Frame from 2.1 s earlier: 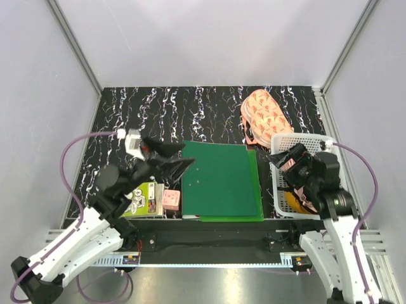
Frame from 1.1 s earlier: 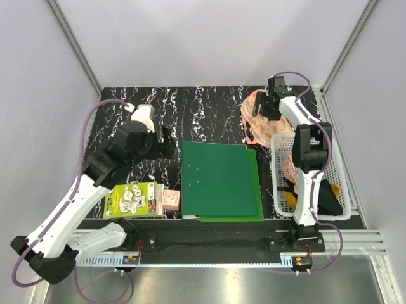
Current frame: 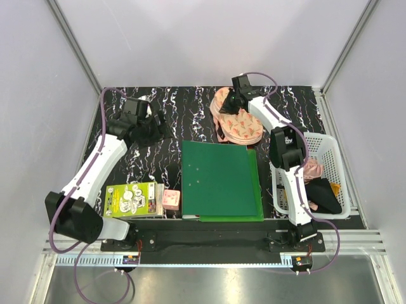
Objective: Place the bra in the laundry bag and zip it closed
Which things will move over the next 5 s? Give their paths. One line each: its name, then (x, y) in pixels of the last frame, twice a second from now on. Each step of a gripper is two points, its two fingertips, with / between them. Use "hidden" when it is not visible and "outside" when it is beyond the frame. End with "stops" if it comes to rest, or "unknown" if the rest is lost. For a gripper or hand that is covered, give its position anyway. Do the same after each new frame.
peach patterned mesh laundry bag: (237, 118) (187, 113) (200, 112) (214, 113) stops
black bra: (319, 194) (319, 194) (319, 194) (319, 194) (319, 194) (319, 194) (319, 194) (319, 194) (318, 193) (316, 193) (323, 182)
robot's left gripper: (155, 143)/(173, 135) (148, 144)/(163, 133) (160, 143)/(171, 133) (165, 131)/(174, 122) (178, 144)/(192, 138) (186, 158)/(200, 154) (181, 167)/(195, 163) (181, 169)/(194, 166) (180, 165)/(195, 163) (177, 167)/(193, 166) (177, 168)/(193, 166)
robot's right gripper: (221, 112)/(221, 112) (189, 87)/(189, 87) (233, 101)/(233, 101) (248, 99)/(250, 101) (270, 110)/(288, 120) (282, 154)/(296, 163) (311, 165)/(323, 177) (321, 178)/(332, 194) (319, 186)/(328, 208) (315, 190)/(321, 206) (341, 175)/(341, 175)

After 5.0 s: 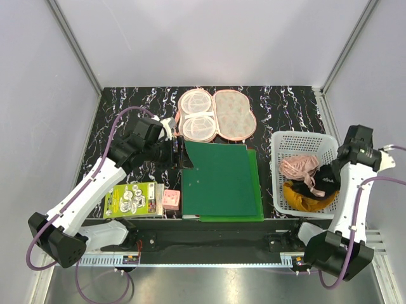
black bra: (322, 182) (340, 151) (318, 103) (272, 83) (225, 79) (217, 111) (228, 118) stops
pink satin garment: (300, 168) (305, 169) (308, 171) stops
robot's left gripper: (177, 168)/(193, 166) (179, 167)/(195, 165) (181, 163)/(197, 159) (169, 139)/(183, 129) (164, 141)/(177, 130) (164, 135)/(178, 124) (179, 119)/(190, 110) (201, 121)/(209, 116) (190, 126)/(198, 120) (183, 135)/(192, 129) (181, 135)/(190, 130)
robot's right gripper: (340, 177)/(340, 177) (358, 145)/(358, 145) (339, 108)/(339, 108) (257, 73)/(257, 73) (234, 63)/(234, 63) (207, 114)/(221, 121) (226, 93)/(241, 100) (237, 97)/(250, 102) (219, 106)/(231, 114) (223, 119)/(229, 124) (225, 116)/(225, 116)

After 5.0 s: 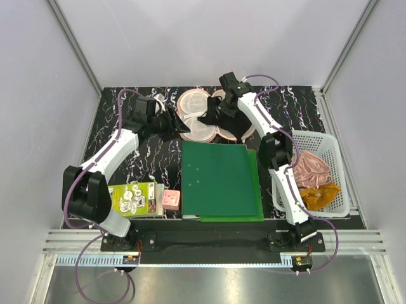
black bra: (228, 118) (204, 88) (191, 79) (198, 103) (205, 106) (216, 113) (219, 141) (222, 184) (228, 207) (208, 196) (208, 175)
robot's left gripper: (180, 135)/(189, 130) (168, 132)/(176, 125) (158, 132)/(166, 125) (156, 139)/(164, 131) (163, 135)/(173, 128) (177, 100)/(192, 109) (184, 86)/(194, 105) (204, 133)/(196, 158) (229, 175)/(214, 199) (234, 189)/(227, 200) (220, 165)/(220, 165)
robot's right gripper: (224, 115)/(224, 115) (199, 71)/(199, 71) (184, 46)/(184, 46) (199, 112)/(199, 112) (216, 104)/(216, 104) (222, 109)/(222, 109) (221, 112)/(221, 112) (232, 183)/(232, 183) (228, 190)/(228, 190) (225, 190)/(225, 190) (227, 154)/(235, 154)

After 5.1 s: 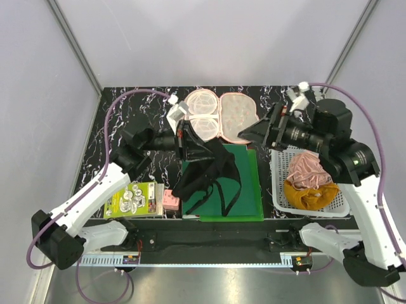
black bra: (208, 171) (218, 111) (218, 98) (209, 105) (204, 113) (206, 118) (205, 118) (204, 117) stops
robot's left gripper: (217, 153)/(217, 153) (217, 94)/(217, 94) (223, 80)/(223, 80) (197, 91)/(197, 91) (195, 100)/(195, 100) (198, 109)/(200, 106) (193, 111)/(198, 105) (195, 110)/(195, 110) (196, 107)/(196, 107) (189, 111)/(196, 106) (191, 106)/(194, 105)
robot's right gripper: (239, 133)/(251, 138) (238, 113)/(258, 122) (238, 109)/(257, 116) (229, 106)/(240, 110) (222, 124)/(235, 128) (222, 127)/(235, 130) (220, 129)/(232, 132) (217, 131)/(226, 133) (216, 129)/(226, 132) (218, 133)/(230, 136) (223, 138)/(235, 140)

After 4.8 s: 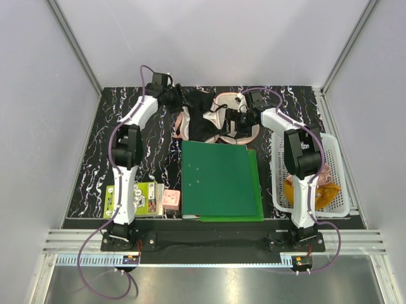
peach patterned mesh laundry bag: (218, 117) (218, 117) (218, 117) (218, 117) (218, 117) (218, 117) (218, 117) (218, 117) (216, 117) (206, 115) (200, 114)
robot's left gripper: (184, 110)/(191, 106) (201, 119)/(202, 119) (198, 129)/(198, 129) (198, 128)/(198, 128) (195, 123)/(201, 121) (192, 120)/(197, 118) (203, 122)/(206, 121) (200, 133)/(203, 132) (199, 133)/(202, 132) stops
robot's right gripper: (221, 135)/(234, 138) (227, 142)/(234, 143) (230, 118)/(230, 118) (229, 118)/(229, 118) (231, 104)/(248, 107) (245, 119)/(261, 124) (246, 120)/(261, 127) (251, 127)/(262, 131) (253, 128)/(253, 128) (226, 109)/(226, 109) (200, 109)/(200, 109)

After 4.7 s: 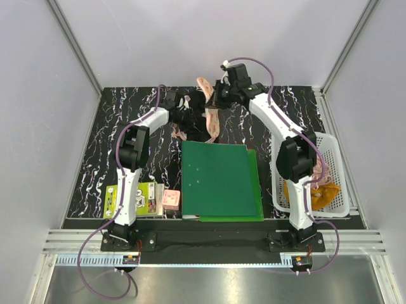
peach patterned mesh laundry bag: (201, 114) (199, 114) (197, 114) (189, 116) (174, 119) (162, 123) (162, 123) (163, 124) (164, 127) stops
black bra: (198, 117) (195, 117) (192, 118) (184, 120) (169, 124) (157, 129) stops
robot's left gripper: (199, 132)/(201, 131) (187, 125)/(193, 122) (169, 124)/(176, 119) (174, 128)/(175, 128) (152, 133)/(152, 133) (136, 147)/(142, 143) (141, 133)/(145, 130) (153, 128)/(156, 125) (145, 131)/(151, 125) (133, 141)/(140, 133) (137, 149)/(143, 141)
robot's right gripper: (207, 107)/(207, 107) (199, 110)/(199, 110) (196, 107)/(196, 107) (193, 107)/(193, 107) (165, 113)/(165, 113) (153, 122)/(153, 122) (152, 121)/(152, 121) (149, 116)/(149, 116) (148, 120)/(148, 120) (153, 119)/(153, 119) (152, 119)/(152, 119)

